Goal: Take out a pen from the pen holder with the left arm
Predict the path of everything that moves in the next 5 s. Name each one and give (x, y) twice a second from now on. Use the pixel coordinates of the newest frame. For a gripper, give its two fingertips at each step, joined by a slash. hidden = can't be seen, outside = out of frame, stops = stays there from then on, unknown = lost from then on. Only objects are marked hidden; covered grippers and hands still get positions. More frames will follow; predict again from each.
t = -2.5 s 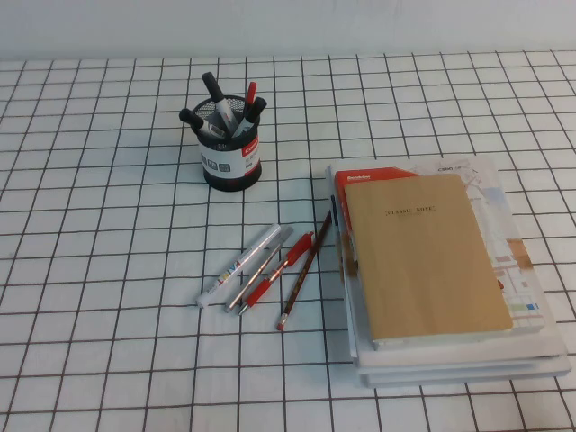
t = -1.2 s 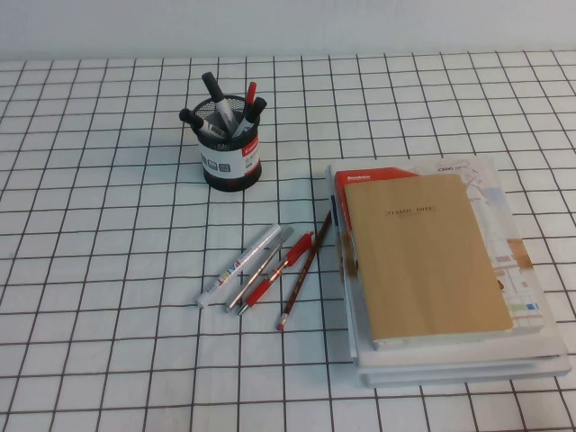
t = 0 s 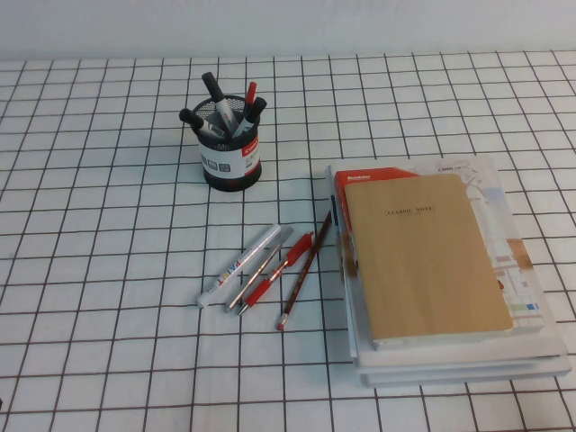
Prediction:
black robot gripper: outside outside outside outside (0, 171)/(27, 189) (108, 172)/(145, 212) (157, 151)/(189, 193) (145, 135)/(196, 136) (159, 129)/(203, 129) (174, 123)/(210, 122) (185, 112)/(214, 113)

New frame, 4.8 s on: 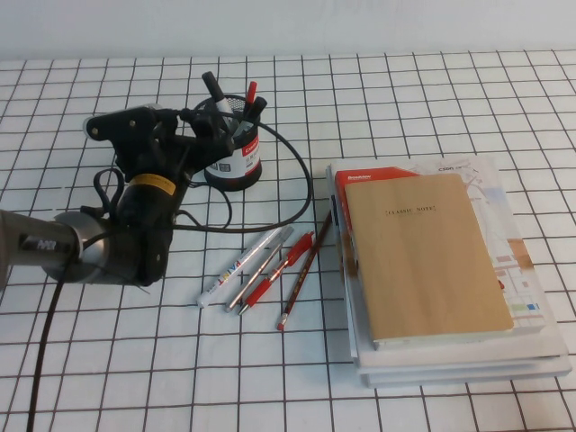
white marker with black cap: (214, 142) (213, 127) (212, 111) (212, 95) (179, 160) (146, 225) (173, 239) (201, 253) (212, 258) (201, 250) (190, 242)
white marker with black cap: (226, 116) (228, 114) (230, 112) (232, 110) (224, 121) (215, 131) hidden hidden hidden hidden (215, 131)
black robot gripper: (183, 120)/(214, 118) (187, 100)/(214, 107) (192, 80)/(213, 95) (196, 59)/(212, 84) (175, 119)/(191, 130) (153, 179)/(169, 176) (188, 196)/(205, 196) (224, 214)/(241, 217) (249, 211)/(271, 215) (258, 178)/(293, 180) (268, 146)/(315, 146)

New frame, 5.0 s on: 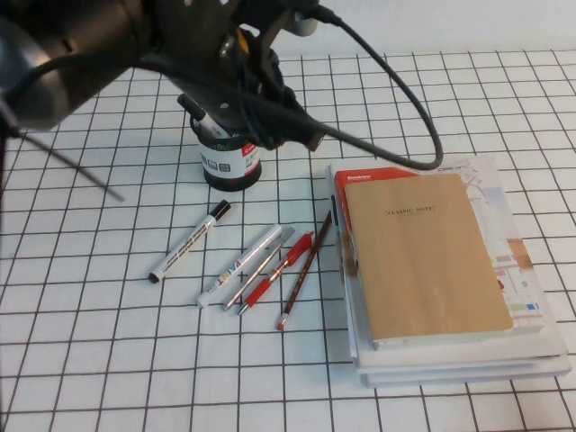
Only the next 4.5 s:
black robot gripper: (268, 146)/(315, 146) (160, 212)/(177, 274) (91, 255)/(85, 374) (68, 271)/(61, 400) outside outside outside outside outside outside

